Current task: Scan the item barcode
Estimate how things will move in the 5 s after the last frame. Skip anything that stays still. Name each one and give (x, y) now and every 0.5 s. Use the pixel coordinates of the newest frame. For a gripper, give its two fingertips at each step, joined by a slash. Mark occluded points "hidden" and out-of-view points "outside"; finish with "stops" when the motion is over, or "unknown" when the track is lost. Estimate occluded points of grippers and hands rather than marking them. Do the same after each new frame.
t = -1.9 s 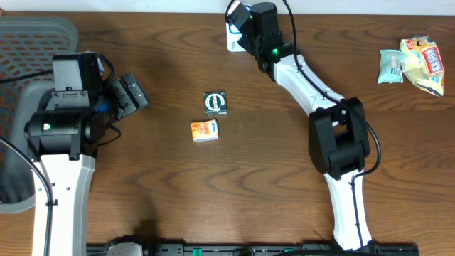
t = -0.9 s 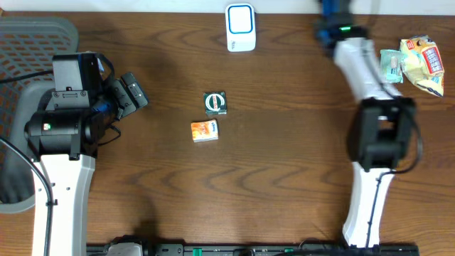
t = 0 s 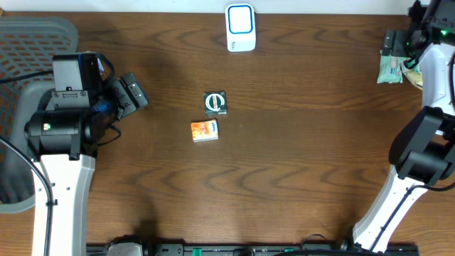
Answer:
orange tissue pack: (205, 131) (205, 131) (205, 131) (205, 131) (205, 131) (209, 133) (248, 123) (247, 124) (245, 118) stops
right gripper: (402, 60)/(428, 61) (318, 53)/(339, 51) (233, 86)/(240, 75) (203, 121)/(212, 108) (196, 129)/(218, 125) (200, 135)/(222, 132) (256, 105)/(280, 104) (242, 124)/(264, 122) (254, 115)/(264, 105) (257, 114)/(262, 100) (253, 120)/(257, 104)

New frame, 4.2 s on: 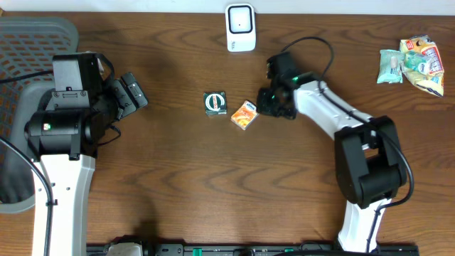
orange tissue pack: (244, 115) (244, 115) (243, 114) (240, 111) (240, 111) (240, 111) (241, 108) (243, 103) (242, 95) (248, 82) (253, 74)
right gripper: (259, 111)/(264, 98) (255, 116)/(260, 102) (252, 118)/(255, 103) (248, 105)/(251, 93) (238, 106)/(242, 96) (235, 109)/(238, 98) (238, 107)/(241, 98) (241, 103)/(243, 97) (240, 97)/(242, 93) (247, 84)/(249, 81) (253, 75)/(254, 73)

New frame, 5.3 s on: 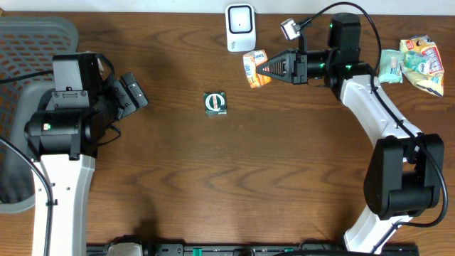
right gripper: (256, 70)/(257, 68) (256, 70)/(257, 68) (256, 70)/(257, 68) (258, 74)/(263, 70) (261, 78)/(269, 73) (257, 63)/(267, 56) (250, 35)/(260, 27) (242, 33)/(253, 25) (269, 33)/(279, 25) (331, 37)/(342, 31) (394, 51)/(409, 49)

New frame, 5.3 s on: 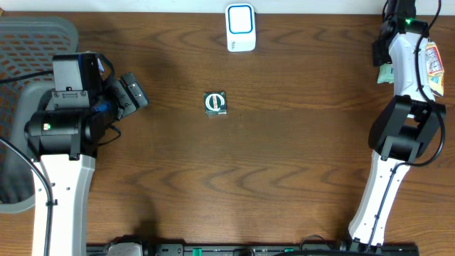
dark green square box with white ring: (215, 102) (215, 102) (215, 102) (215, 102) (215, 102) (220, 101) (233, 98) (244, 96) stops
right gripper: (397, 63)/(418, 61) (302, 60)/(314, 55) (238, 72)/(254, 67) (208, 93)/(232, 88) (202, 104)/(226, 99) (205, 103)/(230, 98) (221, 100)/(243, 95) (233, 97)/(255, 93) (233, 98)/(255, 93) (233, 99)/(255, 94) (232, 97)/(253, 90)

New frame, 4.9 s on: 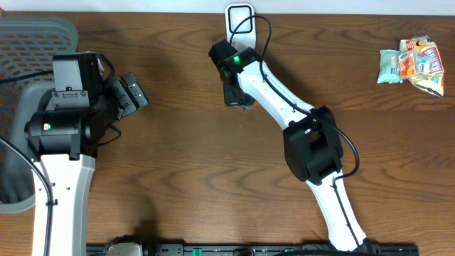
dark green square box with white ring: (245, 97) (246, 98) (256, 100) (267, 101) (267, 101) (271, 99) (277, 97) (284, 94) (285, 94) (285, 94) (290, 97)
right gripper: (232, 100)/(255, 95) (229, 98)/(251, 92) (234, 101)/(256, 97) (250, 94)/(274, 90) (249, 92)/(273, 88) (249, 91)/(272, 86) (256, 82)/(279, 79) (263, 73)/(287, 72) (265, 82)/(289, 80) (266, 87)/(290, 85) (270, 94)/(293, 91)

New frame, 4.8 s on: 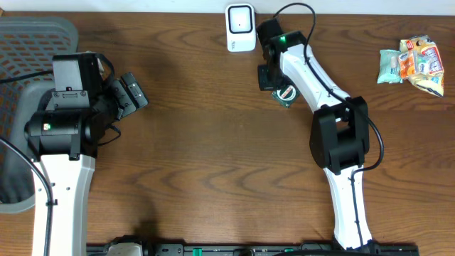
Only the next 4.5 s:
dark green square box with white ring: (285, 94) (296, 101) (297, 102) (297, 102) (297, 102) (298, 102) (297, 102) (294, 105) (285, 104) (250, 93)
right gripper: (266, 87)/(290, 85) (276, 106)/(299, 102) (282, 82)/(305, 80) (288, 89)/(304, 82) (297, 100)/(303, 88) (286, 109)/(302, 97) (287, 109)/(304, 98) (285, 111)/(302, 101) (277, 110)/(291, 101) (246, 100)/(248, 90)

